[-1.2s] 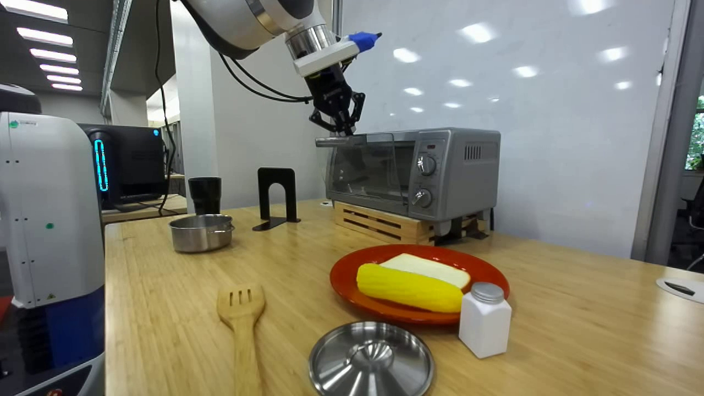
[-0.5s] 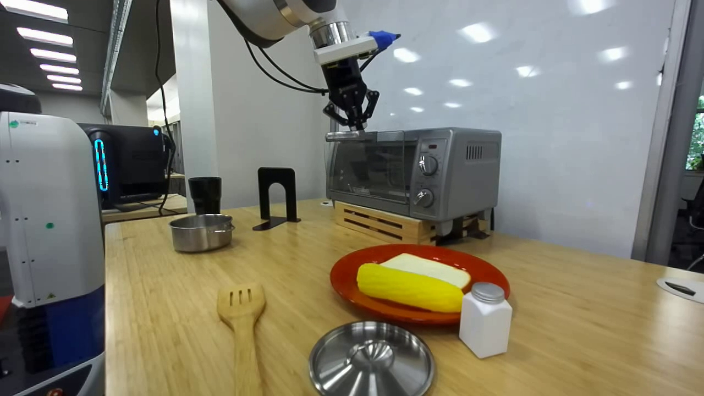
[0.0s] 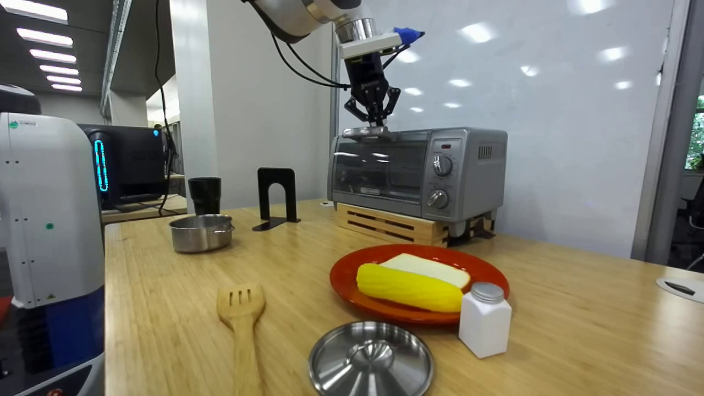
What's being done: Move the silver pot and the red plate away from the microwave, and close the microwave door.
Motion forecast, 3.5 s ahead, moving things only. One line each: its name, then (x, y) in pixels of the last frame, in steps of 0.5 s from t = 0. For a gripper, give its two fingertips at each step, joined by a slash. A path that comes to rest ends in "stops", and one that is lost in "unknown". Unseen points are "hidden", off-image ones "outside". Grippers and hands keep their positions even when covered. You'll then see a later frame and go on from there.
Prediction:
gripper: (382, 138)/(382, 139) (390, 138)/(389, 138) (374, 118)/(374, 118) (329, 84)/(328, 84) (281, 90)/(278, 90) (250, 115)/(225, 121) (213, 121)/(173, 134) (211, 72)/(171, 99)

